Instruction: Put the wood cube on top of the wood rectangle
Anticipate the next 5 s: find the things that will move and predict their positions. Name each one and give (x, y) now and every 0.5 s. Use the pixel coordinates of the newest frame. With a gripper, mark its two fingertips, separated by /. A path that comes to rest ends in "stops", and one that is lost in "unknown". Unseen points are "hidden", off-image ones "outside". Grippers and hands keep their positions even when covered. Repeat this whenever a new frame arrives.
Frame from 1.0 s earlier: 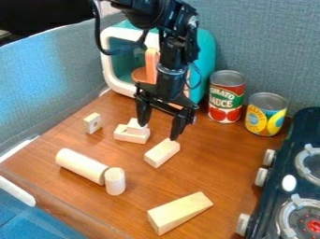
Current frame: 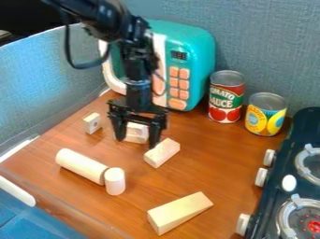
small wooden cube: (137, 127) (137, 127) (137, 127) (134, 126) (136, 126) (143, 124) (155, 133) (168, 144) (166, 146) (161, 145) (158, 143)
black robot gripper: (121, 140)/(153, 148) (114, 129)/(146, 136) (119, 118)/(150, 124) (120, 127)/(145, 131) (124, 132)/(145, 135) (132, 131)/(153, 135) (144, 139)/(164, 145) (156, 150)/(176, 157) (154, 152)/(174, 159) (149, 151)/(169, 157) (146, 148)/(166, 154)

